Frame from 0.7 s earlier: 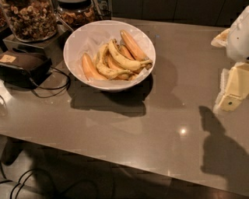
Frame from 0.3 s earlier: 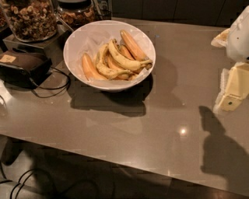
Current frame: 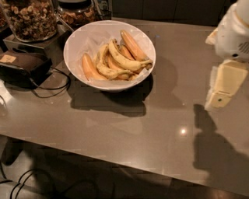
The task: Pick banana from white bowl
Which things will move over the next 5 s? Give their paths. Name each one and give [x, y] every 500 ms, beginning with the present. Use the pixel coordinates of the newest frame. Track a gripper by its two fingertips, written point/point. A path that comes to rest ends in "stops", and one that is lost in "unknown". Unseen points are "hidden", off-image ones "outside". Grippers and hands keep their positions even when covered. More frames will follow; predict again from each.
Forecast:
robot gripper with cream fingers: [210, 110]/[207, 41] [192, 102]/[191, 43] [173, 91]/[173, 38] [156, 80]/[157, 31] [144, 71]/[148, 26] [127, 62]/[132, 22] [120, 58]/[126, 24] [123, 59]/[129, 29] [123, 60]/[130, 32] [122, 61]/[129, 35] [120, 62]/[127, 39]

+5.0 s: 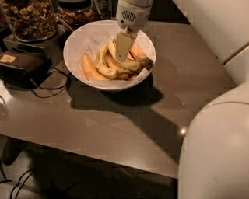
spotted yellow banana: [125, 60] [125, 60] [125, 60] [125, 60] [124, 59] [123, 58] [125, 55] [130, 57] [135, 59] [139, 60] [143, 68]
robot gripper with cream fingers: [120, 62]/[127, 39] [118, 64]/[125, 42] [118, 66]/[125, 46] [119, 68]/[125, 53] [118, 68]/[124, 56] [119, 67]/[124, 56] [123, 66]/[127, 54] [128, 69]/[133, 56] [133, 73]/[139, 58] [137, 75]/[143, 60] [142, 83]/[148, 68]

